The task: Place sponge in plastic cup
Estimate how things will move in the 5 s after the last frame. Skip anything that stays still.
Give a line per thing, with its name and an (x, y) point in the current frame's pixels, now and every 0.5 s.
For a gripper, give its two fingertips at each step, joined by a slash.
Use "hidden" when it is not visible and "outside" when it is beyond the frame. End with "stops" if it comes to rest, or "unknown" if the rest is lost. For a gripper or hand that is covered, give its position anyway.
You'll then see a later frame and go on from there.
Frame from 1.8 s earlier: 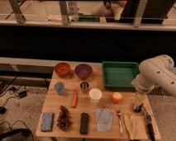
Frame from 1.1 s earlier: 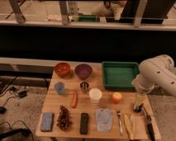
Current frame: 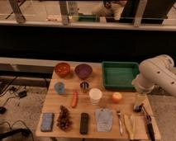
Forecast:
robot's right gripper: (138, 103)/(132, 83) (138, 103)/(132, 83) (138, 103)/(132, 83) (137, 103)/(132, 83) (129, 107)/(121, 87) (117, 112)/(105, 92) (107, 119)/(90, 100) (94, 124)/(76, 108) (85, 126)/(67, 111) (78, 127)/(59, 112) (70, 133)/(50, 118)

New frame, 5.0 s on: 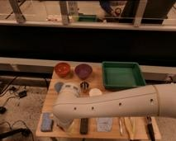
robot's right gripper: (70, 133)/(50, 118) (66, 135)/(46, 120) (61, 134)/(41, 119) (56, 135)/(38, 119) (52, 133)/(37, 116) (47, 139)/(31, 123) (45, 139)/(27, 126) (45, 139)/(27, 125) (45, 131)/(26, 118) (44, 131)/(24, 120) (45, 127)/(24, 119)

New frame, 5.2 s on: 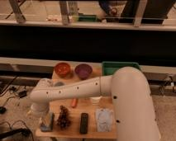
blue sponge: (47, 122) (47, 122) (47, 122) (47, 122) (45, 122) (45, 121) (43, 118) (41, 113) (42, 106) (43, 99) (44, 97)
robot's right gripper: (46, 126)/(25, 119) (51, 126)/(31, 119) (52, 125)/(33, 118) (51, 125)/(35, 120) (45, 124)/(41, 122) (43, 122)/(42, 121) (42, 120)/(41, 120) (39, 115)/(38, 115) (39, 107)/(38, 106) (42, 99)/(40, 99) (44, 95)/(43, 94)

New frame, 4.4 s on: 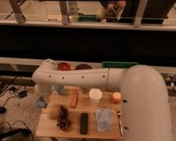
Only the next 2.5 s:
blue sponge: (43, 100) (43, 97) (44, 95) (45, 93) (47, 90) (50, 88)
robot's right gripper: (41, 100)/(40, 99) (44, 96)/(43, 95) (44, 94)/(43, 93) (44, 94)/(43, 93) (45, 93)/(44, 92) (50, 88)/(49, 88)

